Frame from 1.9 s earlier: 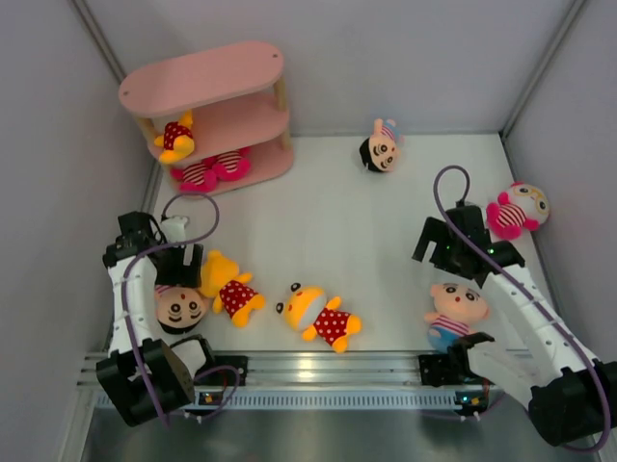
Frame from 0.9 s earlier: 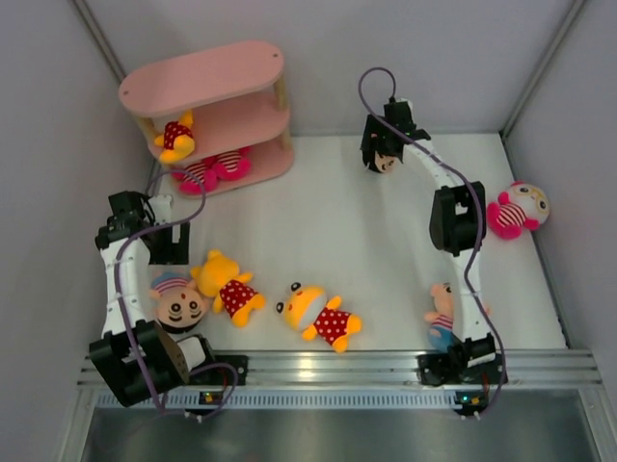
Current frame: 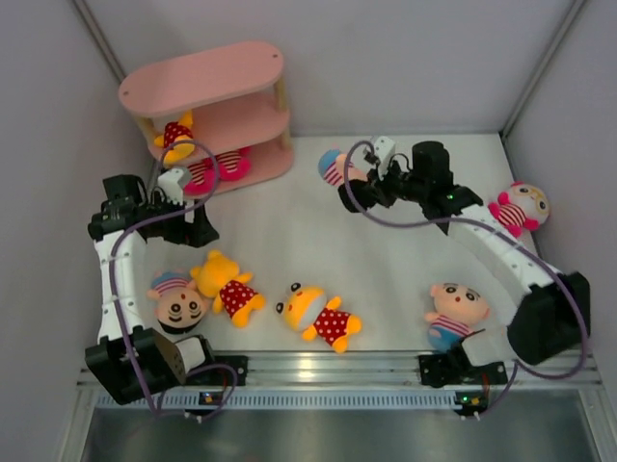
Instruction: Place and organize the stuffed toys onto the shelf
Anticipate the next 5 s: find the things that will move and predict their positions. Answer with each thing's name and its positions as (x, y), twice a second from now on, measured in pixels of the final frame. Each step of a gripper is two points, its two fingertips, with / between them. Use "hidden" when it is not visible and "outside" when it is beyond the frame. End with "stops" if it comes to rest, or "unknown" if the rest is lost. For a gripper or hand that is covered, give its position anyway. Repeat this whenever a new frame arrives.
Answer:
boy doll with striped shirt and blue shorts: (347, 179) (293, 251) (281, 249) (270, 223) (215, 120) (140, 45) (153, 65) (150, 73) (147, 77) stops
robot's left gripper: (193, 228)/(219, 235) (232, 204)/(247, 239) (247, 225)/(253, 266) (252, 249)/(252, 250) (196, 139)/(197, 140) (134, 71)/(135, 72) (161, 82)/(162, 83) (154, 92)/(154, 93) (144, 88)/(165, 117) (155, 102)/(190, 127) (178, 140)/(217, 164)
robot's right gripper: (359, 190)/(360, 188) (317, 251)/(316, 247) (303, 247)/(302, 244) (297, 247)/(293, 230) (320, 223)/(333, 194) (327, 229)/(342, 202) (340, 234)/(358, 208) (342, 235)/(360, 209) (347, 233)/(376, 211) (424, 267)/(461, 284) (446, 289)/(475, 314)

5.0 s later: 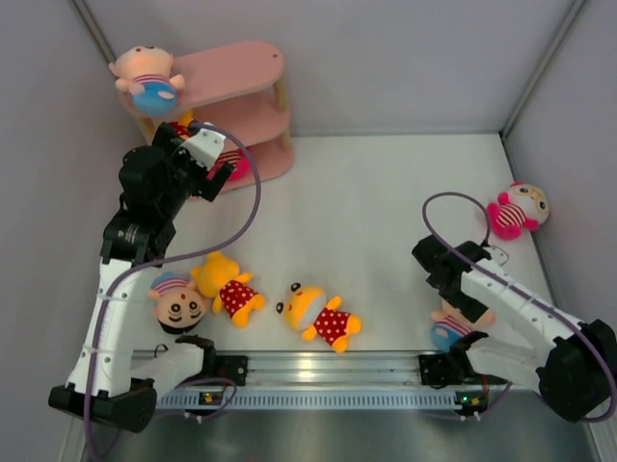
boy doll with striped shirt and blue shorts: (460, 318) (446, 300) (318, 240) (266, 228) (264, 220) (273, 215) (278, 203) (274, 178) (246, 52) (247, 73) (247, 66)
robot's left gripper: (180, 143)/(218, 167) (227, 207)/(251, 236) (245, 210)/(264, 240) (244, 217)/(254, 236) (247, 220)/(248, 222) (256, 206)/(258, 209) (263, 211)/(264, 214) (246, 183)/(266, 212) (145, 170)/(190, 192) (146, 220)/(184, 242) (135, 119)/(181, 147)
robot's right gripper: (446, 288)/(475, 313) (441, 285)/(442, 286) (314, 238)/(316, 237) (255, 233)/(257, 231) (293, 265)/(309, 221) (301, 271)/(309, 243) (301, 240)/(314, 218) (299, 226)/(300, 224) (270, 83)/(272, 81) (263, 96)/(263, 93) (266, 86)/(266, 83)

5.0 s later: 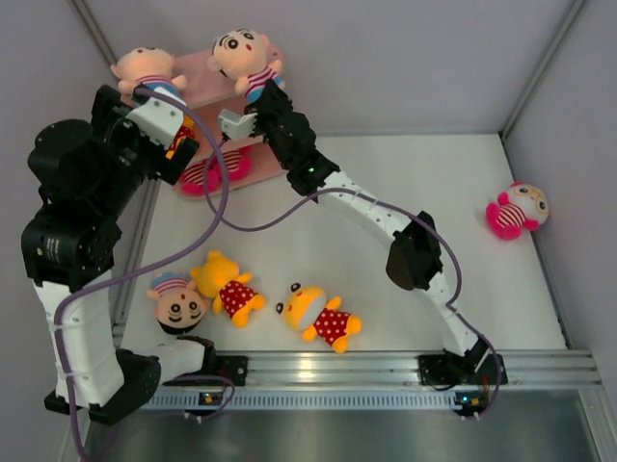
boy doll with striped shirt and blue shorts: (247, 65) (247, 84) (247, 102) (247, 116) (254, 103) (224, 78) (195, 58) (197, 58) stops
robot's left gripper: (135, 109)/(183, 138) (192, 98)/(225, 133) (214, 121)/(240, 153) (231, 131)/(242, 145) (234, 117)/(234, 117) (208, 74)/(208, 74) (177, 55)/(177, 55) (180, 56)/(180, 56) (179, 59)/(181, 60) (169, 54)/(189, 71) (135, 32)/(178, 53)
robot's right gripper: (266, 86)/(266, 84) (260, 127)/(260, 124) (262, 133)/(262, 131) (265, 132)/(265, 130) (266, 134)/(269, 117) (288, 151)/(299, 127) (320, 153)/(347, 130) (321, 170)/(347, 146) (322, 172)/(350, 149) (321, 174)/(349, 150) (301, 208)/(330, 174)

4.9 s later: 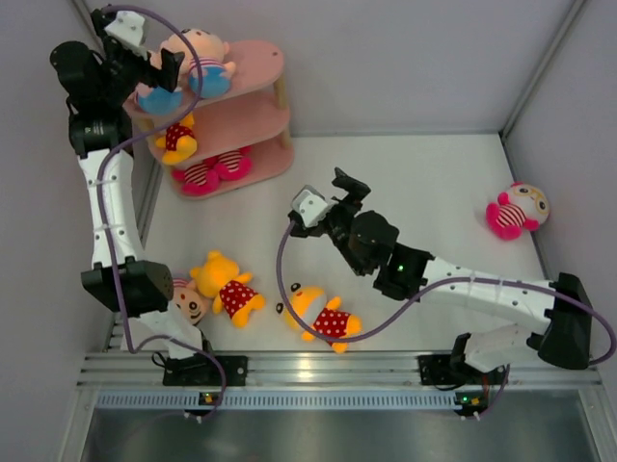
boy doll with striped shirt and blue shorts: (177, 303) (177, 303) (177, 303) (181, 301) (174, 244) (220, 239) (289, 275) (282, 281) (297, 244) (302, 203) (302, 167)
robot's left gripper: (140, 29)/(181, 52) (94, 127)/(145, 136) (139, 280)/(168, 281) (149, 295)/(171, 291) (160, 261)/(160, 261) (245, 214)/(245, 214) (284, 259)/(284, 259) (279, 266)/(279, 266) (269, 239)/(273, 260) (252, 180)/(273, 207) (272, 170)/(292, 192)
robot's right gripper: (306, 199)/(335, 168) (270, 269)/(287, 230) (265, 295)/(279, 254) (264, 306)/(275, 266) (263, 305)/(275, 264) (286, 227)/(311, 191) (301, 262)/(308, 229) (299, 261)/(305, 239) (299, 252)/(299, 251) (333, 190)/(334, 189) (320, 179)/(321, 179)

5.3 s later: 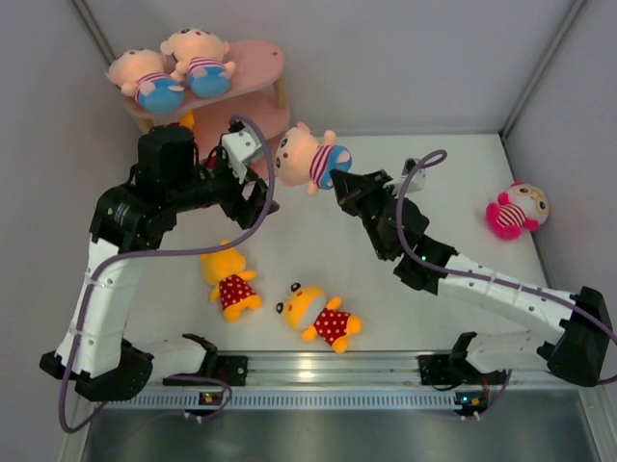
boy doll with striped shirt and blue shorts: (309, 159) (301, 168) (303, 167) (305, 166) (302, 180) (298, 185) (297, 145) (295, 138) (291, 136) (297, 127) (299, 143)
robot's left gripper: (260, 177)/(279, 205) (283, 180)/(301, 208) (299, 183)/(299, 183) (295, 183)/(295, 183) (290, 211)/(297, 225) (273, 185)/(288, 220) (282, 163)/(294, 201) (302, 137)/(315, 173) (299, 130)/(312, 166) (315, 147)/(316, 148) (309, 167)/(309, 169)
robot's right gripper: (334, 171)/(334, 171) (318, 177)/(318, 177) (317, 176)/(318, 176) (320, 182)/(321, 182) (320, 206)/(320, 206) (317, 193)/(317, 194) (320, 158)/(320, 159) (317, 151)/(317, 151) (311, 151)/(311, 151) (318, 149)/(319, 155) (374, 114)/(383, 126)

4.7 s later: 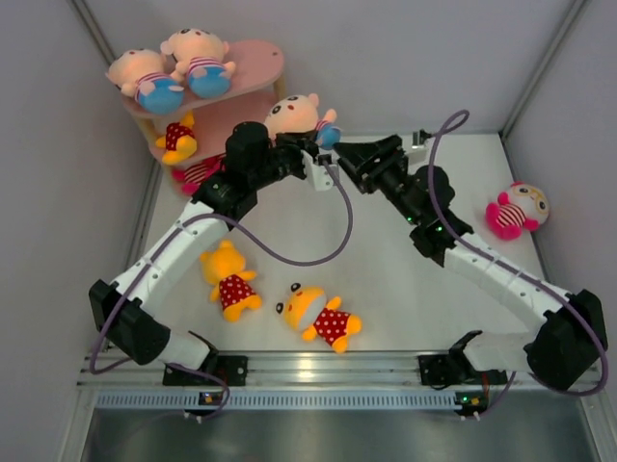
boy doll with striped shirt and blue shorts: (301, 122) (298, 156) (296, 180) (294, 185) (293, 186) (301, 172) (316, 145) (323, 133) (315, 69) (295, 22) (259, 21)
robot's left gripper: (317, 135)/(318, 137) (308, 183)/(308, 185) (310, 197)/(309, 199) (307, 203)/(306, 205) (307, 205)/(306, 207) (304, 187)/(301, 210) (308, 149)/(307, 178) (316, 159)/(316, 160) (323, 106)/(323, 106) (307, 46)/(307, 46) (272, 48)/(272, 48)
robot's right gripper: (336, 143)/(341, 157) (359, 108)/(369, 117) (300, 151)/(308, 150) (295, 160)/(305, 158) (293, 173)/(295, 172) (309, 151)/(310, 151) (335, 119)/(336, 120) (338, 118)/(339, 119) (353, 97)/(368, 106) (377, 107)/(394, 116) (375, 123)/(393, 132)

